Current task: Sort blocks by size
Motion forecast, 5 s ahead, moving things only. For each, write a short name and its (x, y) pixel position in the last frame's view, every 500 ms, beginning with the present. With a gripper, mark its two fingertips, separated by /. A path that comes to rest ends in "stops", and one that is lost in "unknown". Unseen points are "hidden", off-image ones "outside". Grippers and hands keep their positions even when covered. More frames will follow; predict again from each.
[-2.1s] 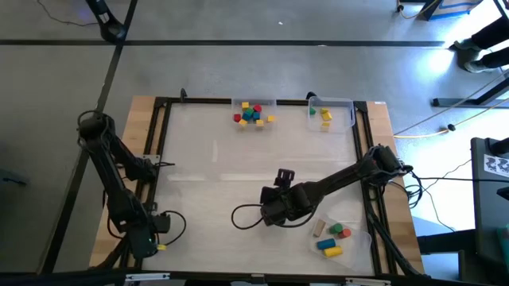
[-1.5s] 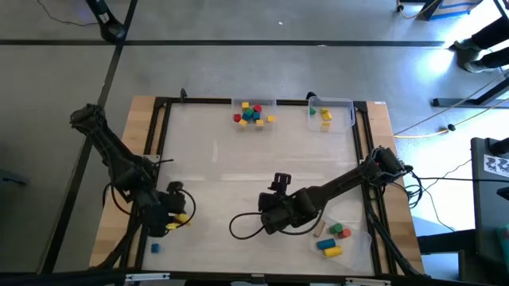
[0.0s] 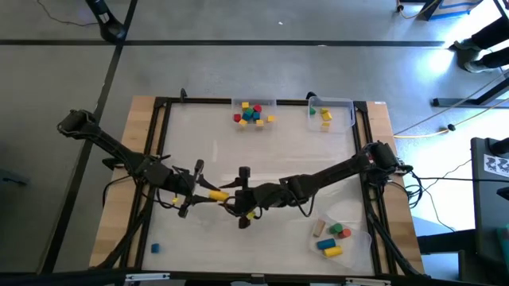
yellow cylinder block: (219, 195) (219, 195) (219, 194) (219, 194) (219, 194) (224, 194) (251, 206) (302, 227) hidden hidden hidden
robot's left gripper: (220, 193)/(217, 200) (220, 191)/(218, 198) (220, 191)/(218, 199) (220, 191)/(218, 199) (220, 190)/(218, 198) (220, 188)/(216, 201) (208, 181)/(205, 193) stops
robot's right gripper: (219, 203)/(220, 188) (219, 196)/(220, 188) (219, 199)/(220, 188) (218, 201)/(219, 187) (219, 198)/(219, 189) (219, 194)/(220, 186) (247, 203)/(248, 195) (302, 237)/(305, 230) (329, 240)/(334, 234) (328, 235)/(333, 230) (330, 236)/(337, 229)

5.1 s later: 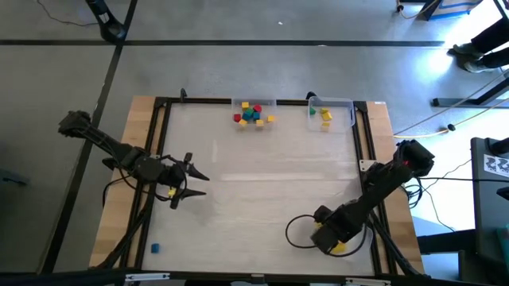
robot's left gripper: (209, 181)/(206, 194) (212, 175)/(209, 189) (204, 193)/(202, 206) (163, 238)/(162, 251) (155, 243)/(155, 256) (154, 239)/(154, 252) (150, 249)/(149, 262) (149, 240)/(147, 252) (163, 222)/(161, 233) (154, 234)/(151, 247) (158, 233)/(152, 245)
robot's right gripper: (332, 239)/(339, 230) (301, 215)/(307, 202) (274, 191)/(279, 178) (274, 187)/(279, 175) (272, 192)/(277, 180) stops

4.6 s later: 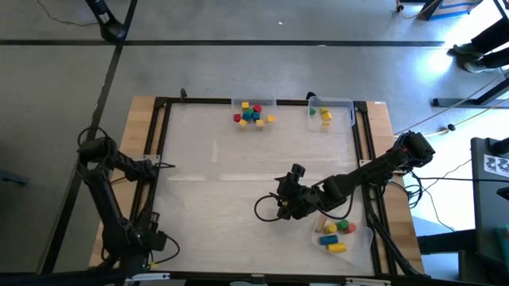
short blue block: hidden hidden hidden hidden hidden hidden (216, 195) (217, 195) (219, 194) (218, 194) (226, 182)
robot's left gripper: (154, 233)/(150, 245) (157, 233)/(152, 245) (156, 233)/(150, 244) (158, 232)/(156, 238) (181, 210)/(180, 217) (196, 197)/(195, 204) (217, 193)/(216, 200) (223, 191)/(222, 198) (224, 191)/(223, 198) (224, 191)/(223, 199) (214, 180)/(212, 192)
robot's right gripper: (270, 193)/(275, 180) (270, 192)/(275, 179) (270, 191)/(275, 178) (270, 191)/(275, 178) (268, 190)/(273, 177) (249, 199)/(250, 185) (230, 201)/(229, 191) (219, 197)/(219, 186) (217, 195)/(216, 186) (216, 194)/(215, 190) (219, 189)/(219, 183)

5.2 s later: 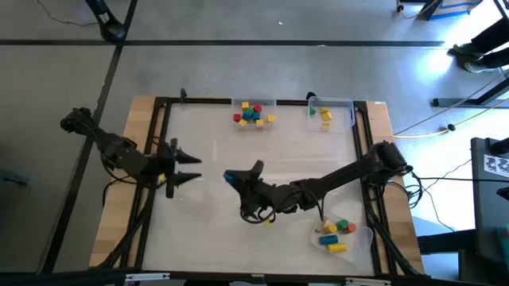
short blue block: (229, 178) (266, 129) hidden hidden hidden (321, 119) hidden (321, 119) stops
robot's left gripper: (204, 165)/(203, 177) (200, 156)/(202, 168) (203, 160)/(206, 172) (203, 160)/(206, 172) (205, 161)/(207, 173) (220, 146)/(221, 158) (221, 127)/(221, 128) (204, 132)/(204, 133) (201, 134)/(201, 134) stops
robot's right gripper: (225, 178)/(226, 172) (265, 128)/(267, 122) (303, 108)/(308, 104) (324, 112)/(330, 109) (319, 115)/(331, 108) (289, 117)/(294, 109) (282, 128)/(282, 127) (296, 124)/(296, 124) (314, 133)/(314, 133) (319, 143)/(319, 143) (319, 146)/(319, 145)

